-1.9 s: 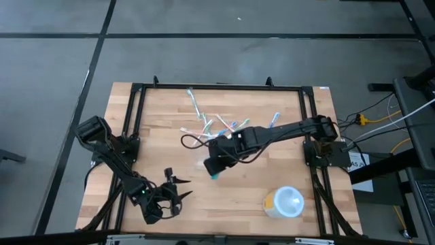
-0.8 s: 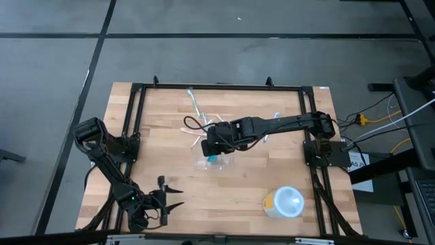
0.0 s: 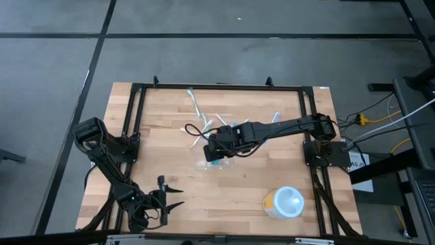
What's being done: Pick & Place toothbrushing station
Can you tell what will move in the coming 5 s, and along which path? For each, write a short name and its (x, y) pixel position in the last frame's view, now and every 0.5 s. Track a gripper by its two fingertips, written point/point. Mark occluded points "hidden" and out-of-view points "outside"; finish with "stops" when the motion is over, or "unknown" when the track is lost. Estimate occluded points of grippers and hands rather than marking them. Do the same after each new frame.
teal toothpaste tube: (216, 157) (214, 161) (214, 165) (213, 167) hidden hidden hidden hidden (209, 169) stops
clear plastic toothbrush holder: (215, 163) (215, 165) (216, 167) (215, 170) (214, 170) stops
robot's left gripper: (183, 192)/(184, 201) (183, 193)/(184, 202) (183, 193)/(184, 202) (183, 193)/(184, 202) (183, 193)/(184, 202) (183, 193)/(184, 202) (183, 192)/(183, 202) (185, 178)/(187, 186) (188, 172)/(191, 180) stops
robot's right gripper: (217, 154)/(222, 153) (214, 161)/(218, 160) (215, 163)/(219, 161) (210, 168)/(215, 166) (208, 170)/(213, 168) (206, 172)/(213, 169) (203, 165)/(210, 161) (225, 161)/(232, 155) (232, 171)/(239, 165) (233, 174)/(241, 167) (235, 177)/(242, 170)

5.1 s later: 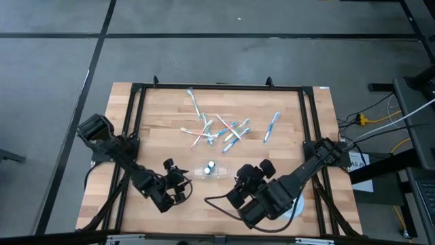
robot's left gripper: (189, 172)/(191, 180) (184, 181)/(186, 190) (182, 161)/(183, 172) (184, 149)/(181, 160) (189, 125)/(187, 135) (182, 105)/(185, 113) (189, 105)/(192, 113) (192, 109)/(193, 117) (193, 112)/(194, 121) stops
robot's right gripper: (235, 177)/(243, 171) (238, 182)/(245, 175) (256, 168)/(261, 157) (272, 147)/(277, 138) (270, 128)/(276, 122) (281, 121)/(288, 118) (286, 111)/(294, 108) (285, 117)/(292, 115) (277, 112)/(284, 111) (275, 113)/(281, 113) (276, 114)/(278, 114)

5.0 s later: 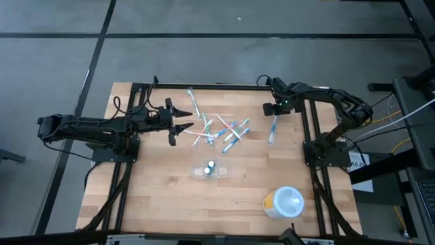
blue wrapped toothbrush: (273, 128) (271, 131) (261, 135) (245, 141) (230, 146) (224, 155) (222, 158) stops
robot's left gripper: (193, 114)/(194, 123) (193, 114)/(194, 123) (192, 114)/(194, 122) (180, 109)/(183, 117) (176, 109)/(179, 117) (176, 109)/(179, 118) (176, 111)/(179, 119) (176, 112)/(178, 120) stops
robot's right gripper: (276, 114)/(278, 114) (269, 115)/(269, 115) (250, 112)/(250, 112) (246, 129)/(246, 129) (233, 135)/(233, 135) (225, 144)/(225, 144) (225, 145)/(226, 143) (229, 145)/(232, 140) (248, 135)/(251, 132) (257, 137)/(259, 132) (255, 132)/(257, 127)

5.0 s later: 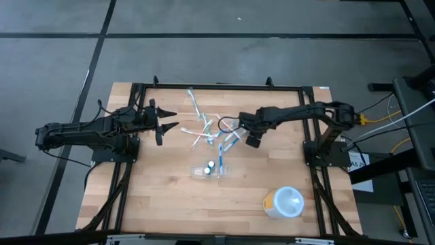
light blue wrapped toothbrush: (236, 140) (236, 140) (236, 140) (235, 141) (235, 141) (235, 141) (235, 141) (243, 143) (242, 146) (232, 151) (222, 155)
robot's right gripper: (255, 132)/(257, 127) (252, 133)/(254, 129) (251, 134)/(253, 130) (246, 132)/(248, 127) (243, 127)/(246, 124) (244, 128)/(249, 126) (242, 127)/(248, 126) (242, 128)/(245, 127) (239, 128)/(239, 128) (237, 123)/(237, 123) (239, 132)/(239, 132)

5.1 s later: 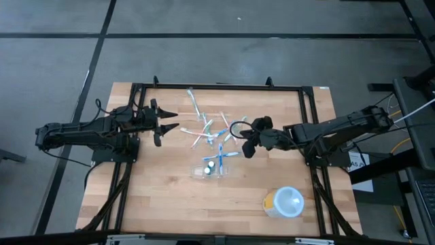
light blue wrapped toothbrush: (220, 156) (222, 156) (222, 156) (222, 156) (222, 156) (222, 156) (223, 155) (225, 154) (227, 153) (230, 154) (235, 157)
robot's right gripper: (241, 133)/(241, 133) (256, 130)/(262, 126) (243, 149)/(248, 141) (244, 159)/(245, 154) (241, 159)/(242, 154) (234, 160)/(235, 155) (225, 157)/(226, 151) (232, 153)/(233, 147) (238, 154)/(239, 149) (242, 150)/(243, 149) (258, 155)/(258, 155)

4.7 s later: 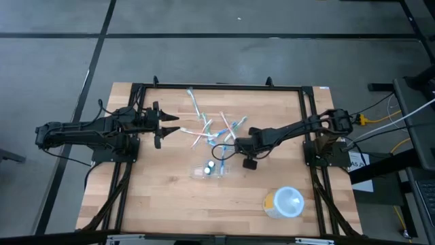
light blue wrapped toothbrush: (232, 154) (237, 158) (244, 159) (244, 159) (243, 159) (242, 159) (240, 159) (240, 159) (240, 159) (241, 158) (244, 157)
robot's right gripper: (249, 152)/(249, 152) (256, 156)/(256, 156) (265, 156)/(265, 155) (261, 157)/(265, 148) (260, 158)/(262, 152) (248, 164)/(249, 158) (243, 162)/(244, 156) (238, 162)/(240, 157) (238, 161)/(239, 156) (241, 158)/(242, 155) (243, 157)/(243, 157)

